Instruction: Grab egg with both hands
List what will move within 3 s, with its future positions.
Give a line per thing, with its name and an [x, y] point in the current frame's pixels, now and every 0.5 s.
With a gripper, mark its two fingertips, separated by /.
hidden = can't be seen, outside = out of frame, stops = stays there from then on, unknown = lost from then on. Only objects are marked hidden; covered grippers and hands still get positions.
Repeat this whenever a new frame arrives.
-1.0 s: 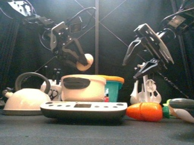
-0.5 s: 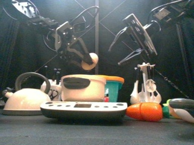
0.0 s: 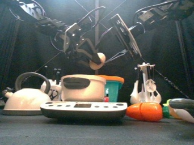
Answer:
right gripper: [95, 49]/[103, 64] [95, 50]/[104, 64] [96, 51]/[104, 64] [96, 52]/[105, 64] [96, 52]/[104, 65] [96, 52]/[102, 68] [96, 53]/[102, 68]

